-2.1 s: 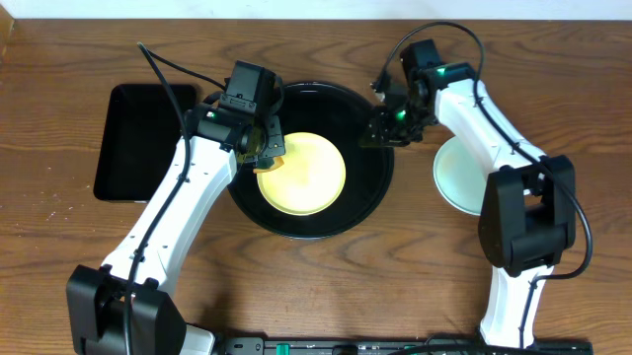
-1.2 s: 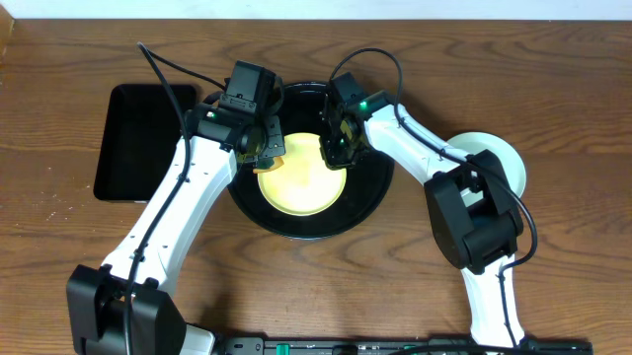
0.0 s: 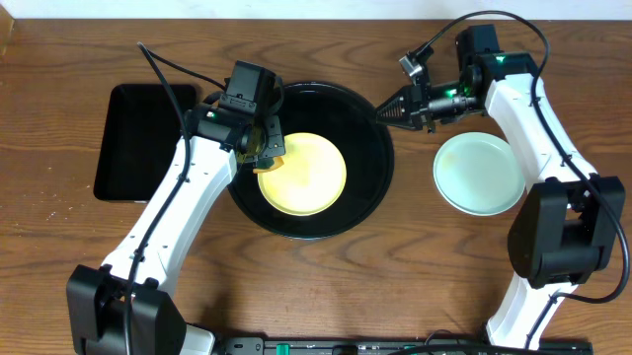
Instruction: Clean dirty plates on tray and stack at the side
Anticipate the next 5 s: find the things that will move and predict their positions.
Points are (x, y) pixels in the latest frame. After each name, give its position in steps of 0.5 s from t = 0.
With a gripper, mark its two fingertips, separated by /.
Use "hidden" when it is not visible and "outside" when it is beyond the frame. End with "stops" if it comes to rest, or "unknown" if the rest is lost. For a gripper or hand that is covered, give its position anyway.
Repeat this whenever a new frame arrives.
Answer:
robot's right gripper: (371, 116)/(371, 116) (369, 110)/(369, 110) (369, 108)/(369, 108) (370, 110)/(370, 110) (371, 113)/(371, 113) (355, 130)/(355, 130) (340, 139)/(357, 138) (331, 156)/(349, 153) (337, 160)/(338, 159) (337, 161)/(337, 161) (345, 148)/(345, 148)

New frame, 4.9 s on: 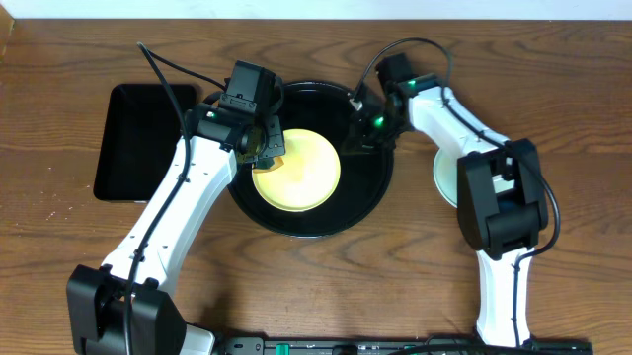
yellow plate: (296, 171) (296, 171) (294, 171) (286, 164) (290, 164) (290, 164) (288, 164) (285, 165) (284, 171) (307, 156) (329, 135)
robot's right gripper: (342, 150)/(342, 150) (334, 153)/(349, 153) (316, 147)/(327, 142) (323, 144)/(323, 144) (333, 121)/(333, 121) (331, 131)/(340, 129) (329, 166)/(342, 165) (321, 176)/(330, 178) (326, 177)/(326, 177) (348, 156)/(348, 156) (372, 132)/(372, 132)

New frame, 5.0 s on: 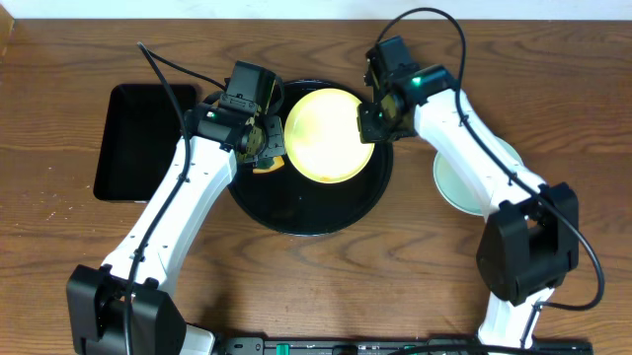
yellow plate: (329, 135) (337, 138) (351, 142) (367, 148) (368, 160) (367, 161) (366, 162) (366, 162) (365, 162) (357, 163) (337, 164)
green and yellow sponge: (265, 151) (265, 151) (265, 151) (265, 151) (265, 151) (265, 151) (252, 145) (231, 135) (170, 128) (153, 147) (153, 148)
robot's left gripper: (261, 143)/(263, 142) (261, 143)/(263, 142) (261, 143)/(263, 142) (261, 143)/(263, 142) (260, 143)/(263, 142) (260, 143)/(263, 142) (261, 140)/(264, 140) (233, 128)/(235, 128) (161, 115)/(164, 114) (123, 140)/(153, 125) (129, 146)/(161, 130)
robot's right gripper: (372, 132)/(372, 132) (371, 129)/(371, 129) (386, 109)/(386, 109) (366, 100)/(366, 100) (358, 106)/(358, 106) (380, 118)/(385, 117) (407, 124)/(430, 125) (395, 153)/(415, 154) (394, 154)/(405, 154) (394, 156)/(400, 156) (381, 157)/(381, 157)

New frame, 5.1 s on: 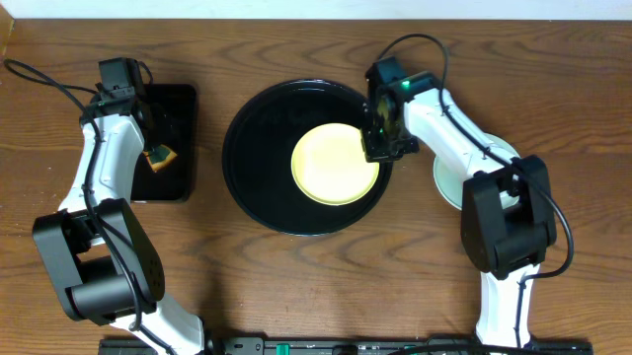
yellow plate: (335, 165) (334, 166) (330, 167) (318, 164) (305, 162) (306, 169) (312, 177) stops
robot's right gripper: (377, 158)/(377, 158) (365, 144)/(384, 142) (355, 155)/(369, 153) (353, 156)/(353, 156) (345, 148)/(345, 148) (347, 144)/(347, 144) (355, 140)/(355, 140) (350, 145)/(352, 145) (334, 164)/(366, 154) (350, 163)/(350, 163) (348, 162)/(356, 159)

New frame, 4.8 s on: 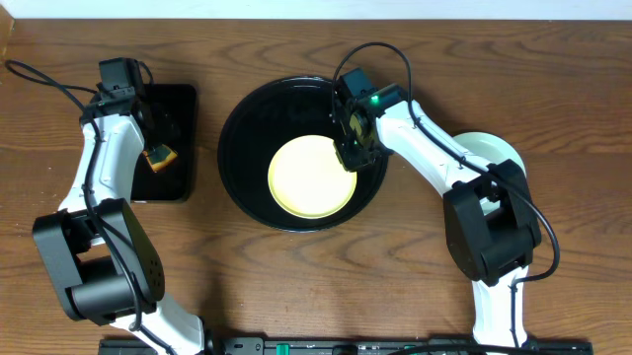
yellow plate: (312, 177) (312, 177) (308, 184) (312, 178) (326, 166) (351, 153) (415, 153) (480, 158) (481, 160) (489, 173) (491, 177)
robot's right gripper: (349, 164)/(357, 162) (349, 170)/(356, 168) (346, 171)/(346, 171) (350, 166)/(350, 166) (355, 155)/(355, 155) (394, 145)/(394, 145) (477, 146)/(477, 146) (517, 177)/(517, 177) (517, 180)/(517, 180) (516, 165)/(540, 189) (485, 156)/(529, 170)

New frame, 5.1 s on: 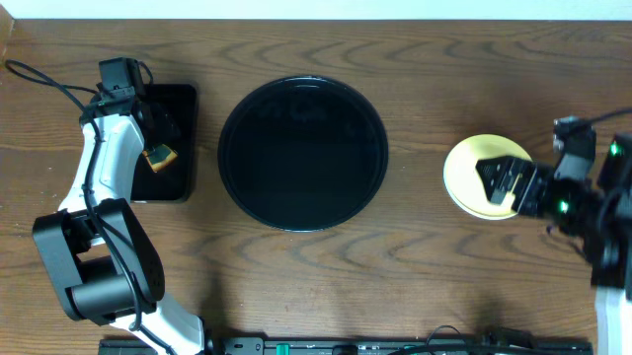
robot's left gripper: (130, 146)/(162, 130) (130, 146)/(162, 130) (130, 146)/(162, 130) (130, 146)/(162, 130) (130, 146)/(162, 130) (130, 146)/(162, 130) (130, 146)/(162, 130) (96, 114)/(134, 93) (90, 101)/(138, 80) (92, 162)/(140, 141) (139, 188)/(186, 182)
robot's right gripper: (478, 166)/(525, 177) (496, 219)/(553, 232) (500, 190)/(565, 190) (454, 203)/(507, 196) stops

